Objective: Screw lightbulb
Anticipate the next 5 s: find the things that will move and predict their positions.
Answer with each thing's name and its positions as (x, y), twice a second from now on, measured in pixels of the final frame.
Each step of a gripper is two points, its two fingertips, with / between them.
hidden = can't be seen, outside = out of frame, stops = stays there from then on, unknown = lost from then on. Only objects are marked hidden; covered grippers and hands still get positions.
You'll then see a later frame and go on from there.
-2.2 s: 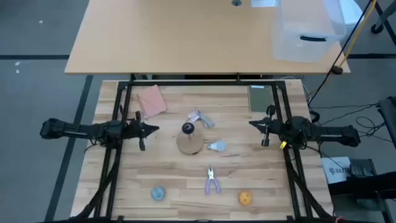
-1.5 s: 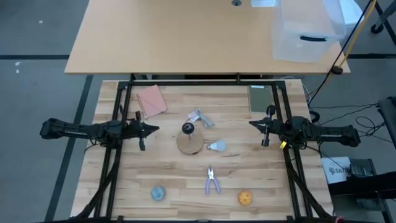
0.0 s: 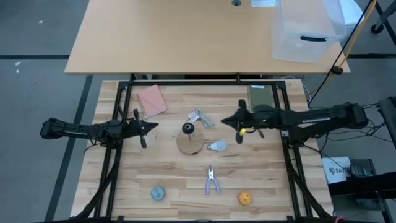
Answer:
robot's left gripper: (158, 125)/(158, 125) (158, 123)/(158, 123) (157, 120)/(157, 120) (149, 111)/(149, 111) (155, 116)/(155, 116) (163, 125)/(164, 129) (170, 130)/(172, 140) (182, 134)/(184, 145) (186, 135)/(189, 145) stops
robot's right gripper: (220, 121)/(220, 121) (221, 134)/(221, 134) (219, 132)/(219, 132) (222, 133)/(222, 133) (224, 141)/(224, 135) (222, 148)/(221, 134) (221, 149)/(220, 135) (219, 148)/(218, 133) (221, 150)/(219, 135) (219, 152)/(218, 138) (218, 151)/(217, 141)

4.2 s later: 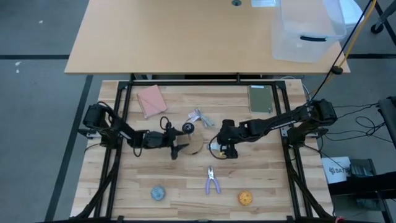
white lightbulb: (217, 146) (217, 144) (217, 142) hidden (215, 120) (213, 118) (212, 116) (212, 115) (212, 114) (211, 116) (210, 118)
lamp socket on round wooden base: (190, 139) (190, 139) (190, 139) (190, 139) (190, 139) (191, 139) (196, 138) (203, 137) (208, 136) stops
robot's left gripper: (186, 134)/(189, 144) (186, 133)/(189, 144) (186, 133)/(189, 144) (187, 130)/(190, 140) (195, 129)/(197, 140) (198, 127)/(201, 138) (201, 128)/(203, 136) (207, 135)/(207, 136) (216, 133)/(216, 133) stops
robot's right gripper: (220, 150)/(219, 135) (218, 153)/(217, 139) (219, 149)/(217, 140) (220, 139)/(217, 129) (223, 125)/(220, 115) (220, 116)/(216, 106) (218, 114)/(213, 104) (219, 114)/(214, 104) (220, 113)/(215, 104) (224, 114)/(216, 107) (221, 113)/(213, 108)

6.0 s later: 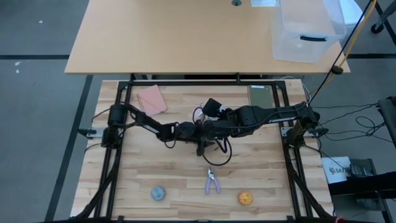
white lightbulb: (210, 118) (211, 121) (212, 123) (211, 123) hidden hidden (213, 115) (213, 112) (217, 100) (221, 86) (223, 75)
robot's left gripper: (212, 136)/(213, 144) (199, 127)/(201, 134) (193, 110)/(195, 118) (198, 113)/(199, 121) stops
robot's right gripper: (221, 111)/(213, 106) (221, 111)/(213, 106) (221, 116)/(212, 111) (221, 118)/(212, 113) (221, 115)/(211, 111) (219, 116)/(209, 113) (218, 117)/(208, 113) (219, 117)/(206, 112) (219, 113)/(208, 105) (222, 105)/(222, 92) (222, 102)/(224, 88)

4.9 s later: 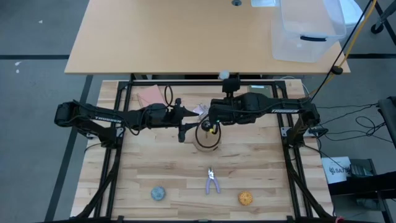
robot's left gripper: (198, 115)/(200, 123) (198, 115)/(200, 123) (194, 107)/(196, 114) (190, 102)/(193, 110) stops
robot's right gripper: (222, 102)/(224, 88) (223, 102)/(224, 88) (223, 93)/(229, 80) (221, 79)/(229, 72) (217, 75)/(226, 70) (221, 76)/(230, 72) (217, 77)/(226, 74) stops

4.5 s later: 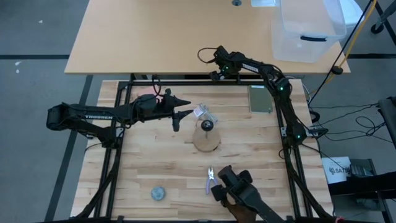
white lightbulb: (222, 75) (222, 75) (223, 72) (225, 68) (226, 65) (226, 83) (218, 106) (210, 115) (208, 117) stops
robot's right gripper: (217, 78)/(225, 75) (216, 77)/(225, 74) (218, 77)/(224, 75) (218, 74)/(224, 71) (222, 67)/(229, 62) (225, 85)/(229, 78) (216, 112)/(219, 103) (211, 121)/(212, 112) stops

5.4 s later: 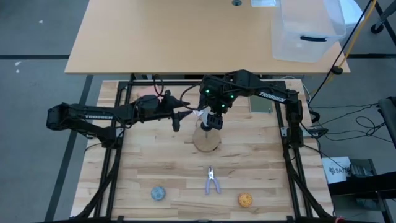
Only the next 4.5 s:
robot's left gripper: (189, 104)/(192, 111) (192, 110)/(194, 118) (197, 118)/(198, 126) (203, 118)/(203, 130) (205, 117)/(206, 129) (206, 119)/(207, 125) stops
robot's right gripper: (208, 123)/(210, 115) (205, 123)/(207, 114) (204, 123)/(206, 114) (204, 123)/(206, 114) (204, 123)/(206, 114) (204, 124)/(206, 115) (205, 127)/(206, 115) (205, 121)/(205, 106) (200, 108)/(202, 91) (180, 123)/(182, 106)

